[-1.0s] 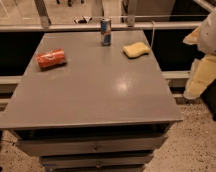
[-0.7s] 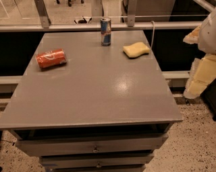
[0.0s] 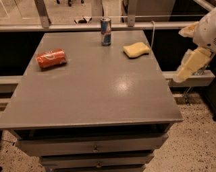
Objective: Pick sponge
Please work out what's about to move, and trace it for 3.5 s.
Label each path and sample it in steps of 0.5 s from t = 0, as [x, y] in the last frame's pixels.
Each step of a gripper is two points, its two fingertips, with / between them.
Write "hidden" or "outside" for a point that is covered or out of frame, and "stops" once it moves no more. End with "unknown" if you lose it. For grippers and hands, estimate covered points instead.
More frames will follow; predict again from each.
yellow sponge: [136, 50] [136, 50] [136, 50] [136, 50] [136, 50] [135, 49] [134, 49] [130, 45]
robot gripper: [175, 80]/[180, 33] [167, 65]/[178, 28] [158, 58]/[172, 28] [149, 55]/[165, 33] [144, 57]/[159, 37] [140, 55]/[151, 40] [136, 54]/[143, 44] [133, 49]/[139, 41]

